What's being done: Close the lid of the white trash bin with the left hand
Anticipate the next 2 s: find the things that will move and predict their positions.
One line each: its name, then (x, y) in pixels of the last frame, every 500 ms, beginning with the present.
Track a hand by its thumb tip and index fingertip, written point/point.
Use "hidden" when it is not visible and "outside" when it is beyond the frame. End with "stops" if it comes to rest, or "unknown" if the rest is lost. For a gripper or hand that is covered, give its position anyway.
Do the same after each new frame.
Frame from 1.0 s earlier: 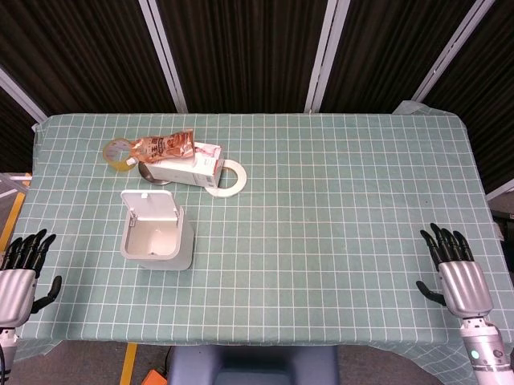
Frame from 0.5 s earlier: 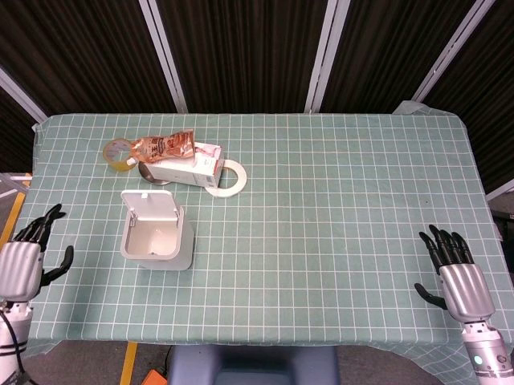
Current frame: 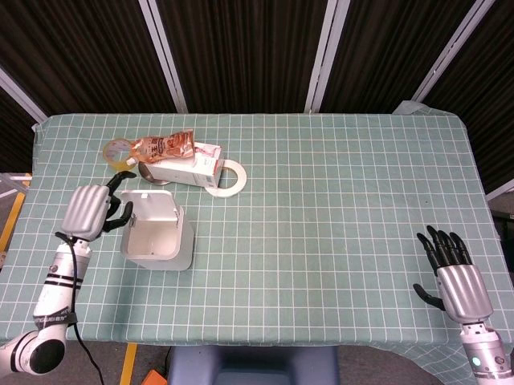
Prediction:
white trash bin lid: (150, 205) (149, 205) (151, 224) (153, 230) (153, 230)
left hand: (130, 203)/(135, 175) (150, 213)/(159, 188) (142, 250)/(154, 225) (142, 264)/(157, 233) (113, 272)/(122, 233)
right hand: (414, 286)/(418, 234) (416, 285)/(420, 233) (413, 290)/(415, 238) (412, 291)/(414, 239) (409, 293)/(409, 241)

